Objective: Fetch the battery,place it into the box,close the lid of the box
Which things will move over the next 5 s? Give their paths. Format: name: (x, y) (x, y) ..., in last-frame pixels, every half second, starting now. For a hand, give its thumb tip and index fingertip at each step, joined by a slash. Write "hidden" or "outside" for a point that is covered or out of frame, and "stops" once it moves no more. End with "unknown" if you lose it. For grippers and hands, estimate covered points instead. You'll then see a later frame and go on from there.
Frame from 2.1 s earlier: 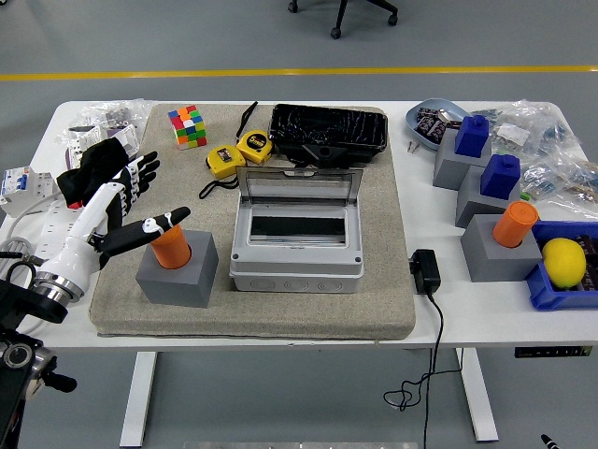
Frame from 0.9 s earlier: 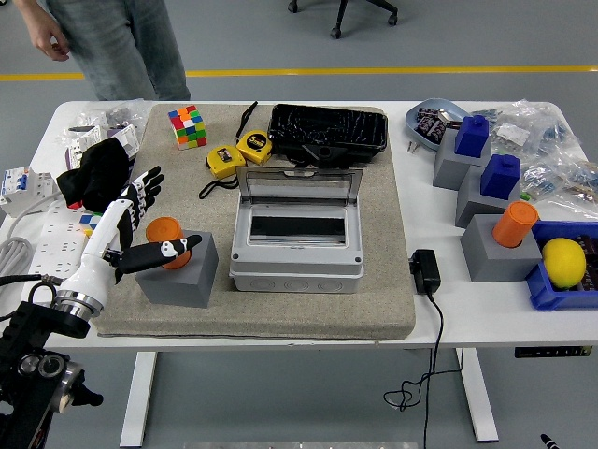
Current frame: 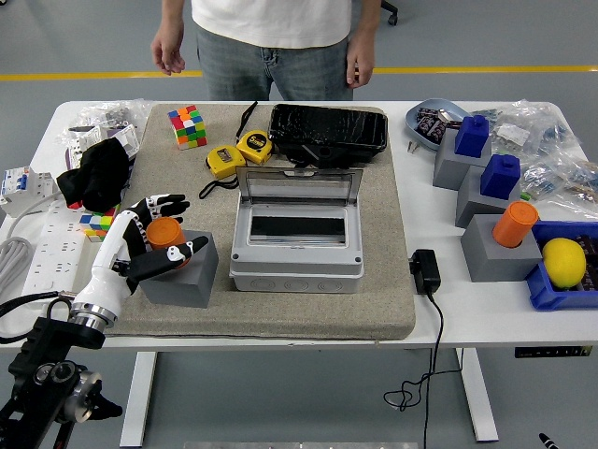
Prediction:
orange cylindrical battery: (169, 243) (169, 243) (162, 249) (154, 250) (146, 242) (149, 221) (203, 203) (288, 241) (315, 253) (309, 233) (308, 227)
gray holder block with round hole: (178, 268) (178, 268) (176, 276) stops
left robot hand: (206, 239)/(183, 197) (208, 243)/(187, 206) (207, 242)/(178, 222) (200, 234)/(167, 224) (192, 220)/(159, 216) (200, 201)/(164, 195) (268, 204)/(229, 176) (358, 269)/(331, 212) (372, 289)/(363, 238) (369, 261)/(355, 211) (377, 250)/(351, 206)
human hand on the left: (171, 68)/(180, 70) (239, 49)/(242, 52) outside outside outside outside outside outside outside (219, 31)/(223, 38) (225, 47)/(228, 52)
human hand on the right: (350, 81)/(355, 87) (383, 88)/(386, 94) (376, 77)/(380, 83) (374, 75)/(377, 82) (372, 79)/(376, 87) (372, 79)/(375, 86) (370, 79)/(374, 86) (371, 79)/(375, 86) (369, 76)/(371, 83) (333, 90)/(337, 99) (312, 159)/(326, 168)

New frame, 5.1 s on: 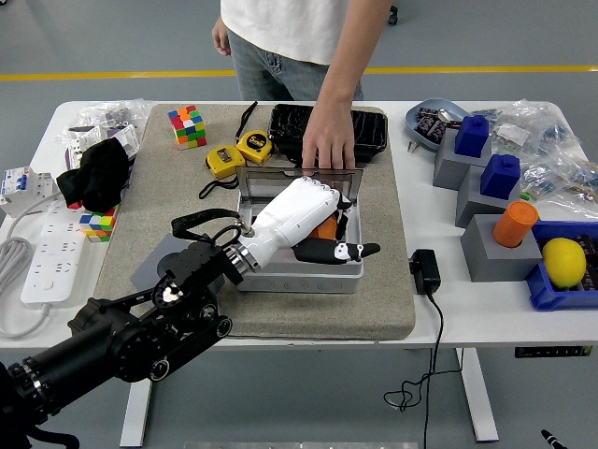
left robot hand: (378, 248)/(350, 205) (373, 235)/(343, 194) (375, 237)/(346, 194) (377, 242)/(350, 196) (378, 249)/(365, 204) (375, 259)/(351, 212) (384, 205)/(361, 178) (329, 93)/(311, 88) (320, 110)/(293, 84) (331, 164)/(294, 106) (334, 182)/(295, 120)
human hand on the right: (307, 173)/(323, 182) (310, 166)/(326, 185) (310, 168)/(326, 186) (310, 174)/(326, 188) (309, 183)/(327, 191) (308, 190)/(328, 193) stops

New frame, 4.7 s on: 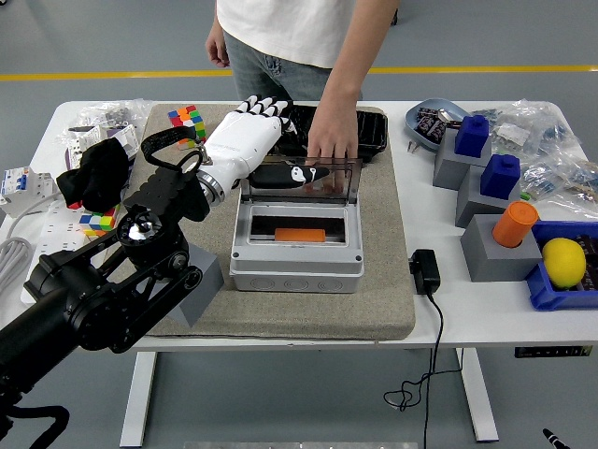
transparent hinged box lid: (300, 180) (300, 181) (299, 193) (298, 212) (298, 221) stops
left robot hand: (329, 171)/(291, 104) (337, 190)/(298, 131) (348, 209)/(316, 165) (348, 221)/(316, 179) (317, 178)/(293, 156) (169, 87)/(155, 73) (42, 63)/(41, 49) (44, 123)/(62, 126) (49, 137)/(61, 145) (62, 147)/(71, 156) (72, 143)/(80, 152)
human hand on the right: (306, 192)/(328, 194) (307, 189)/(328, 192) (306, 182)/(325, 181) (307, 188)/(327, 190) (188, 113)/(200, 121) outside outside outside outside outside outside

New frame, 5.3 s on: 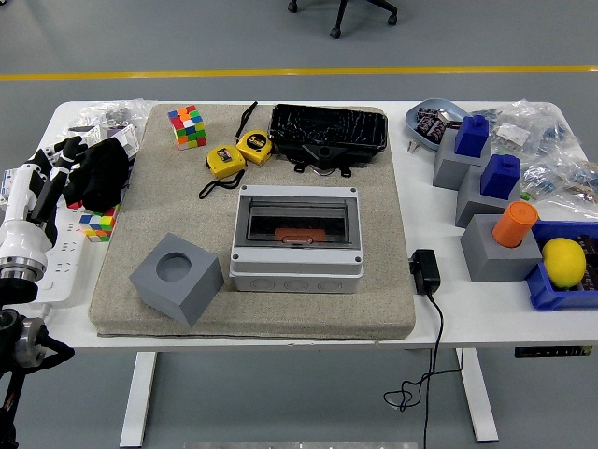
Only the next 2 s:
left robot hand: (77, 138)/(85, 147) (82, 132)/(91, 142) (82, 127)/(91, 137) (85, 122)/(94, 132) (88, 120)/(97, 130)
right robot hand: outside outside (580, 440)/(596, 447) (586, 434)/(596, 447) (584, 423)/(596, 447)

